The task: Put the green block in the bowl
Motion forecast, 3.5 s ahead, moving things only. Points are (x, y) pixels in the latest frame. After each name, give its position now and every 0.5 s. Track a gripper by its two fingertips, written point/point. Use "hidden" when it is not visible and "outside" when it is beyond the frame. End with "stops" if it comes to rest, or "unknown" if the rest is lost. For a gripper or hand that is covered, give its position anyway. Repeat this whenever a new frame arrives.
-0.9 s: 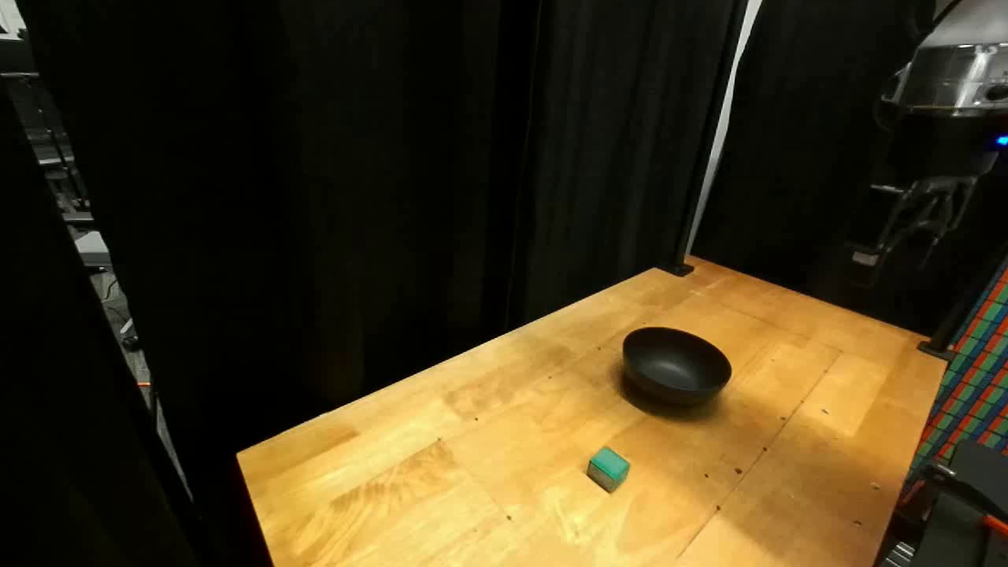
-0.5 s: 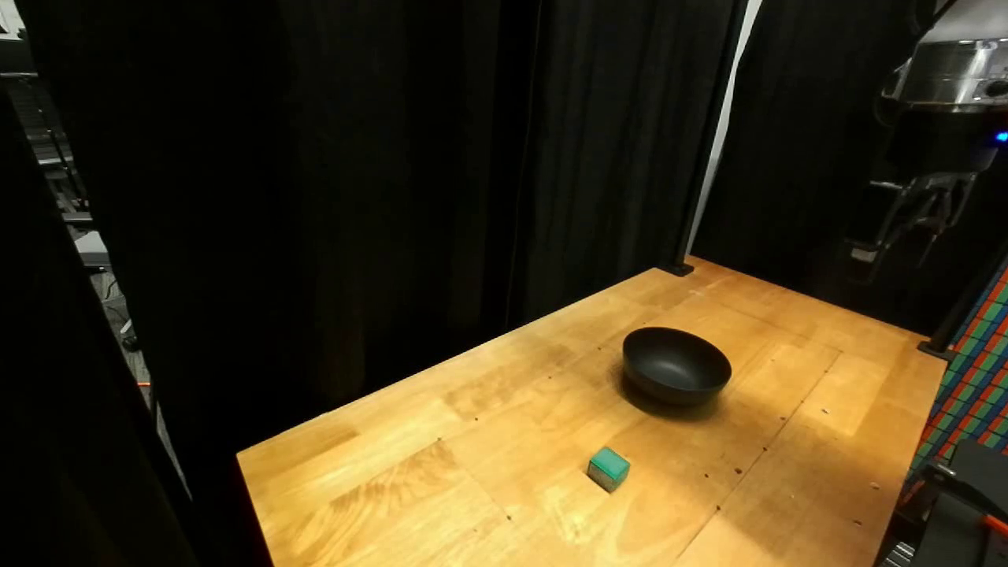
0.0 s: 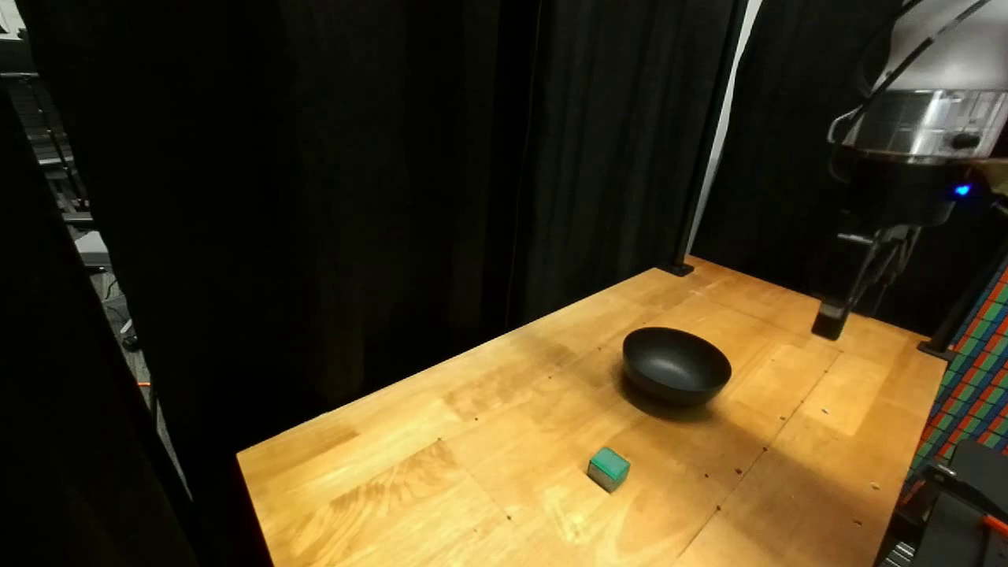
green block: (608, 469) (608, 469) (608, 469) (608, 469) (608, 469) (624, 433) (639, 397) (652, 369)
black robot gripper: (825, 335)/(871, 312) (734, 458)/(772, 412) (633, 479)/(666, 438) (597, 483)/(628, 447) (594, 493)/(621, 463) (613, 436)/(644, 411) (632, 378)/(667, 360) (647, 332)/(685, 318)

